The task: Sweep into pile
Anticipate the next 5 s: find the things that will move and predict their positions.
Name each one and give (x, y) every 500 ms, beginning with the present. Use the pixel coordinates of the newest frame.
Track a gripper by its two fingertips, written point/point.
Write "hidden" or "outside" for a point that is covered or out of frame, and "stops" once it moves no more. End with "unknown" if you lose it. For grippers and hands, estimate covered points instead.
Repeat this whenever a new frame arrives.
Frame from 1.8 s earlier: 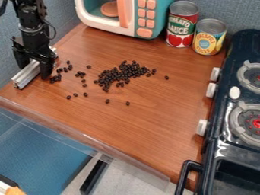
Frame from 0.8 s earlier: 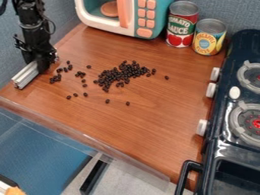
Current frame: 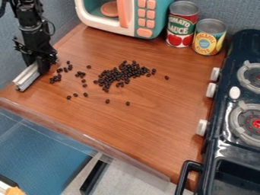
silver aluminium bar: (37, 70) (53, 74) (69, 78) (90, 83) (113, 90) (99, 86) (83, 75) (64, 57) (56, 54) (65, 54) (82, 59)
black beans: (111, 76) (113, 76) (115, 77) (121, 79) (132, 84) (135, 85) (136, 86) stops
black robot gripper: (32, 68)/(43, 74) (48, 73)/(59, 79) (64, 79)/(76, 84) (85, 85)/(97, 90) (108, 91)/(120, 96) (92, 86)/(105, 91) (76, 76)/(88, 81) (57, 57)/(68, 62) (51, 54)/(61, 59) (59, 55)/(70, 59) (77, 60)/(88, 65)

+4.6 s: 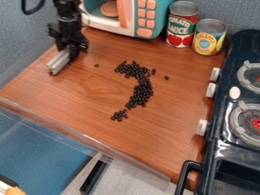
silver aluminium bar: (68, 54) (86, 60) (104, 67) (122, 73) (130, 81) (126, 89) (104, 70) (105, 61) (120, 52) (130, 59) (132, 70)
black beans: (136, 86) (138, 87) (139, 88) (140, 89) (143, 94) (145, 97) stops
black robot gripper: (63, 55)/(73, 59) (81, 61)/(91, 66) (99, 67)/(109, 73) (118, 73)/(127, 80) (126, 81)/(135, 88) (121, 88)/(131, 96) (99, 69)/(108, 77) (100, 61)/(109, 67) (116, 51)/(124, 58) (128, 58)/(134, 66) (131, 70)/(136, 78)

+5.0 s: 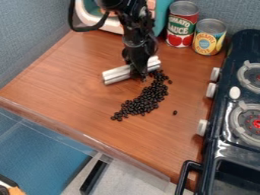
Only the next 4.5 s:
silver aluminium bar: (132, 70) (130, 66) (127, 61) (124, 51) (141, 42) (157, 53) (156, 59) (153, 64) (149, 69) (146, 73)
black robot gripper: (131, 70)/(136, 78) (128, 65)/(133, 74) (126, 61)/(131, 70) (122, 51)/(128, 59) (139, 43)/(144, 51) (156, 53)/(159, 61) (156, 59)/(159, 67) (153, 63)/(156, 72) (149, 68)/(153, 77) (146, 72)/(150, 81)

